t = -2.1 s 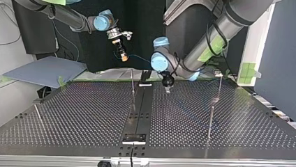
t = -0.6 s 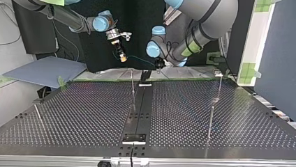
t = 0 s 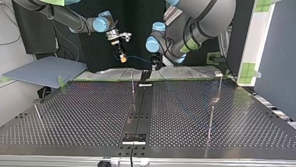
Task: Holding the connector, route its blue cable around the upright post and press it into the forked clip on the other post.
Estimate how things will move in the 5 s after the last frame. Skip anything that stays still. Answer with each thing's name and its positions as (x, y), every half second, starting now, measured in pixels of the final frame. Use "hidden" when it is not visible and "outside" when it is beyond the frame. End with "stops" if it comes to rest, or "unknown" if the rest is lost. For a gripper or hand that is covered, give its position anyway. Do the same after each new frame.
robot's left gripper: (154, 67) (152, 65) (151, 66) (152, 69) (151, 69) (149, 68) (148, 68) (148, 69) (146, 71) stops
robot's right gripper: (124, 59) (124, 59) (122, 60) (121, 62) (120, 62) (118, 65) (115, 67) (113, 68) (111, 69) (107, 71) (106, 72)

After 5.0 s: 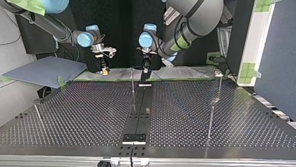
blue cable with connector: (167, 88) (167, 88) (166, 89) (166, 89) (166, 89) (166, 90) (165, 91) (164, 91) (164, 92) stops
robot's left gripper: (146, 72) (144, 73) (144, 75) (145, 77) (144, 78) (144, 77) (144, 81) (142, 81) (140, 80) (141, 76) (139, 74)
robot's right gripper: (106, 72) (106, 73) (105, 74) (105, 75) (104, 75) (103, 75) (101, 76) stops

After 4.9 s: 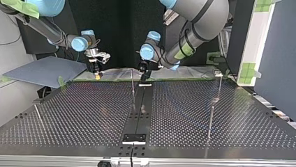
robot's left gripper: (140, 74) (136, 73) (137, 68) (135, 65) (135, 66) (135, 65) (135, 64) (139, 62) stops
robot's right gripper: (99, 76) (99, 76) (99, 76) (100, 76) (100, 76) (100, 75) (101, 74) (105, 69) (105, 69) (105, 66) (107, 64)

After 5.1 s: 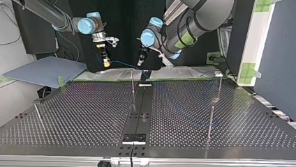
blue cable with connector: (165, 94) (165, 93) (166, 93) (167, 92) (167, 92) (168, 91) (169, 89) stops
robot's left gripper: (140, 62) (141, 63) (139, 63) (142, 66) (146, 67) (147, 67) (148, 68) (145, 68) (144, 71) (144, 72) (142, 75)
robot's right gripper: (108, 63) (109, 61) (110, 61) (112, 61) (115, 60) (116, 60) (113, 61) (108, 64) (107, 66) (106, 69) (105, 70)

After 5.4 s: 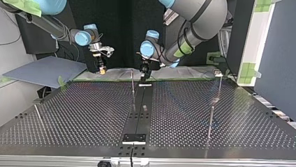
robot's left gripper: (143, 75) (142, 75) (143, 76) (143, 74) (141, 78) (140, 82) (140, 79) (140, 76) (139, 73) (136, 67) (134, 67)
robot's right gripper: (104, 71) (104, 71) (104, 71) (103, 71) (101, 74) stops

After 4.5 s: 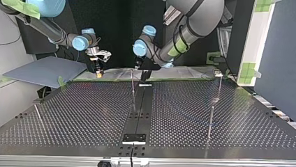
robot's left gripper: (136, 67) (134, 67) (134, 67) (134, 66) (133, 66) (133, 65) (138, 66) (143, 62) (148, 58) (155, 53) (163, 46)

